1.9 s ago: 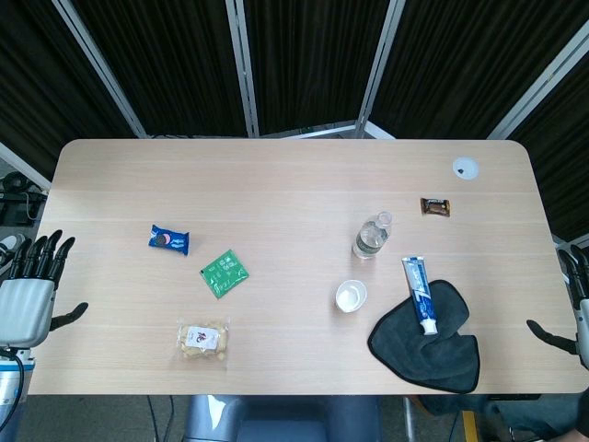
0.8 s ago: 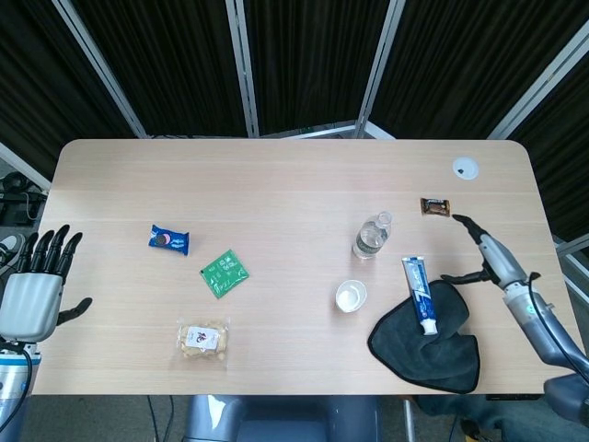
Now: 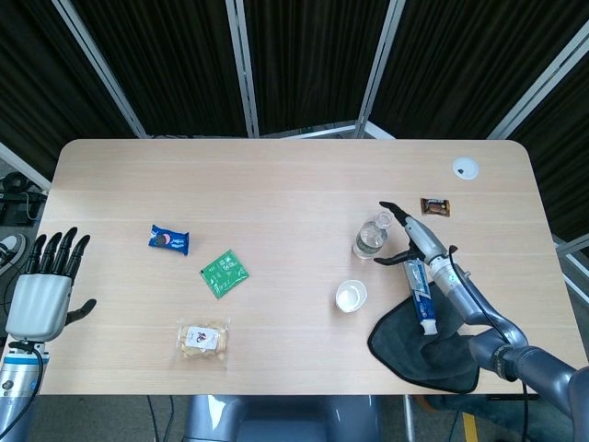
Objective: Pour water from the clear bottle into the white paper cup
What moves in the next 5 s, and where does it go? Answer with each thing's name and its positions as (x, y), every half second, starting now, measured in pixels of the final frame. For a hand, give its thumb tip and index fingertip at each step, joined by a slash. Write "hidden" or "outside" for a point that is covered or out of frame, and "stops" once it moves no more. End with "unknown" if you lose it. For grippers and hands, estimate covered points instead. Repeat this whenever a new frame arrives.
clear plastic water bottle: (372, 236) (371, 236) (371, 233) (378, 229) (400, 241) (420, 262) (416, 271) (413, 271) (414, 269) stops
left robot hand: (95, 301)/(89, 236) (93, 299)/(86, 234) (91, 298)/(84, 232) (95, 299)/(87, 234) (101, 305)/(95, 238) (104, 310)/(100, 243) stops
right robot hand: (375, 260)/(379, 203) (360, 252)/(368, 197) (354, 245)/(360, 203) (360, 238)/(365, 214) (385, 252)/(389, 228) (412, 276)/(408, 245) (411, 285)/(401, 254) (407, 285)/(392, 256) (404, 282)/(390, 255) stops

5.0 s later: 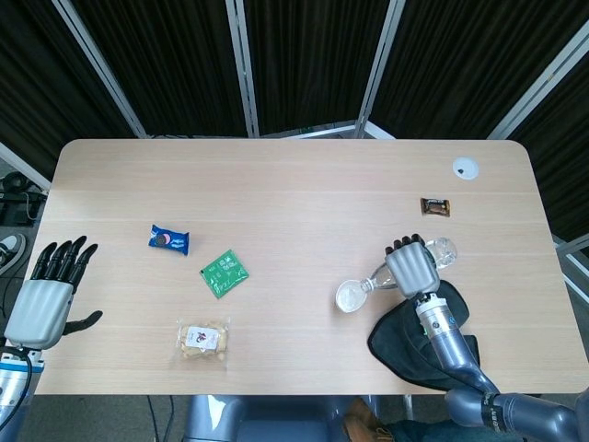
clear plastic water bottle: (413, 265) (413, 264) (412, 264) (412, 264) (412, 265) (406, 265) (391, 248) (375, 238) (367, 238) (370, 244) (372, 251)
right robot hand: (401, 281)/(387, 252) (401, 281)/(387, 252) (400, 281)/(387, 252) (400, 281)/(387, 252) (400, 281)/(386, 253) (393, 278)/(383, 251) (374, 259)/(378, 234) (357, 242)/(368, 219) (350, 241)/(358, 222) (352, 249)/(359, 223) (357, 263)/(366, 211)

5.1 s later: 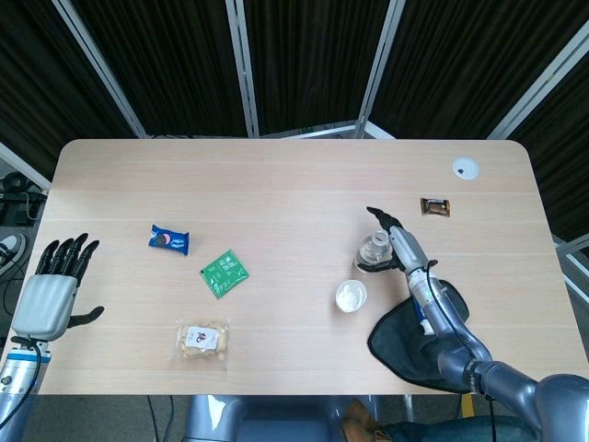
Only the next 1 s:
left robot hand: (103, 308)/(98, 241) (104, 311)/(98, 244) (95, 315)/(87, 247)
right robot hand: (358, 265)/(367, 208) (383, 282)/(382, 224) (448, 296)/(444, 224)

